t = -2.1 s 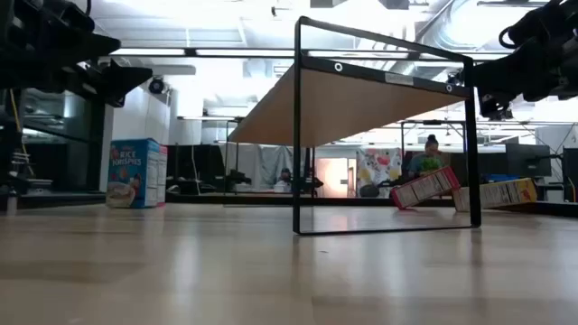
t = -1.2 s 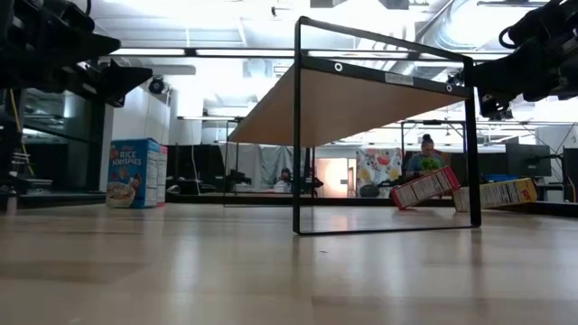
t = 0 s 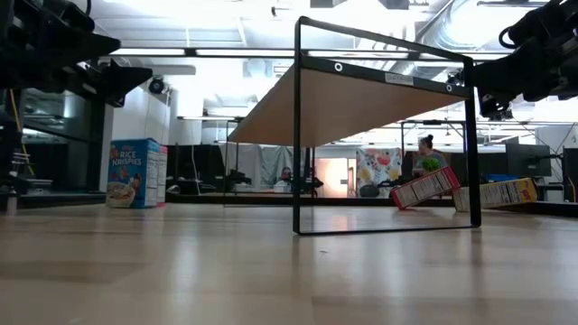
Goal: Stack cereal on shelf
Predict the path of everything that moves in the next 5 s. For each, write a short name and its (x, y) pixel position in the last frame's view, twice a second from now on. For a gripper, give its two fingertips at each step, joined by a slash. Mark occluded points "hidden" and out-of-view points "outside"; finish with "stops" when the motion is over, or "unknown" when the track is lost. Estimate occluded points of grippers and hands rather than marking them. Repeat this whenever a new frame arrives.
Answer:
robot's right gripper: (461, 77)/(461, 77) (461, 77)/(461, 77) (461, 77)/(461, 77) (461, 77)/(461, 77) (461, 77)/(461, 77) (461, 77)/(461, 77) (461, 77)/(461, 77) (461, 77)/(461, 77) (461, 77)/(461, 77) outside (422, 72)/(428, 77)

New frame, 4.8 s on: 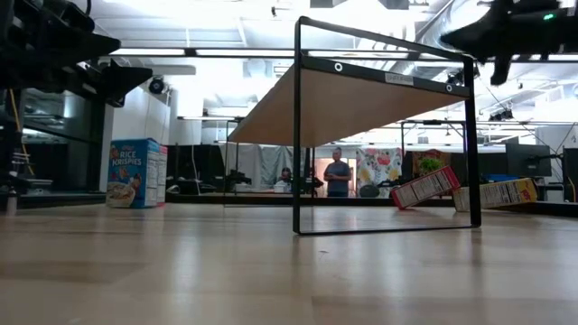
red cereal box: (425, 188) (425, 188) (425, 188) (425, 188) (425, 189) (427, 189) (407, 148) (372, 80) hidden hidden hidden
robot's right gripper: (435, 43)/(436, 44) (434, 119)/(452, 122) (437, 151)/(461, 151) (435, 166)/(457, 167) (436, 175)/(452, 175) (444, 175)/(446, 175) (442, 160)/(442, 160) (398, 67)/(398, 67) (330, 32)/(330, 32) (296, 64)/(296, 64) (293, 81)/(293, 81)

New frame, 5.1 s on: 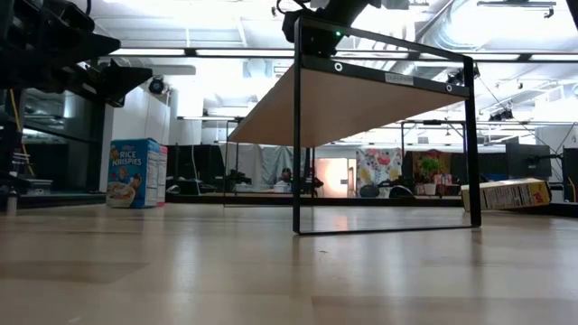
robot's right gripper: (293, 81)/(293, 81) (294, 85)/(294, 84) (294, 86)/(292, 81) (298, 88)/(293, 78) (303, 90)/(301, 86) (315, 62)/(315, 62) (331, 68)/(331, 68) (332, 80)/(332, 80) (329, 82)/(329, 82) (317, 81)/(317, 81) (298, 79)/(309, 77)

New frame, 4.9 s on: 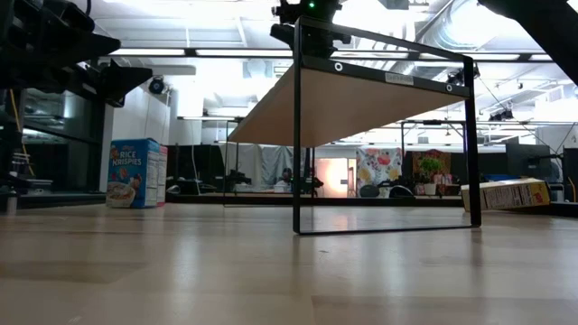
robot's right gripper: (300, 79)/(309, 78) (289, 68)/(300, 67) (345, 53)/(351, 51) (349, 94)/(349, 94) (333, 107)/(333, 107) (327, 107)/(327, 107) (325, 109)/(325, 109) (372, 102)/(372, 102) (398, 96)/(398, 96) (396, 65)/(396, 65) (398, 61)/(398, 61)

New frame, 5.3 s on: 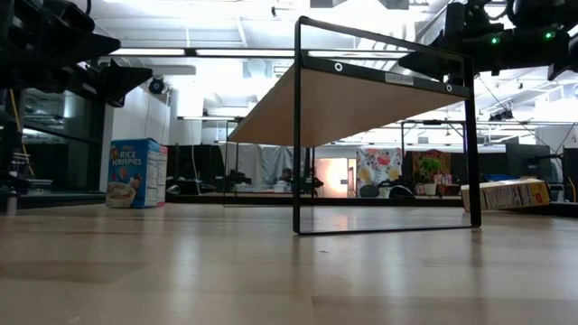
robot's left gripper: (151, 72)/(119, 46) (151, 72)/(119, 46) (152, 37)/(124, 7) (185, 50)/(176, 26) (174, 84)/(181, 78) (164, 105)/(175, 106) (163, 135)/(162, 138) (154, 131)/(152, 137) (150, 138)/(145, 146) (159, 136)/(152, 145) (168, 132)/(163, 142)

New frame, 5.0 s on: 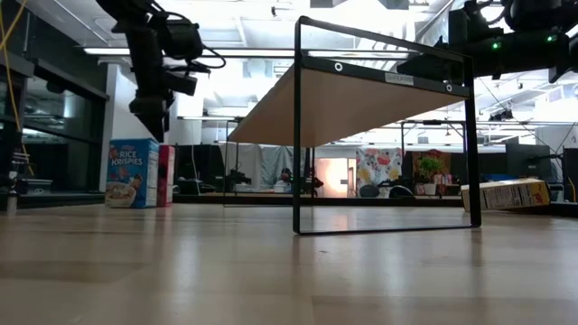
red Froot Loops box: (155, 175) (155, 175) (155, 175) (155, 175) (160, 162) (171, 129) (212, 67) (243, 73) (254, 85) (252, 90) (250, 92)
robot's left gripper: (168, 132)/(163, 142) (175, 137)/(171, 142) (167, 145)/(165, 148) (166, 156)/(163, 160) (163, 157)/(161, 159) (178, 109)/(178, 110) (217, 37)/(214, 36) (257, 56)/(253, 58) (261, 73)/(257, 74) stops

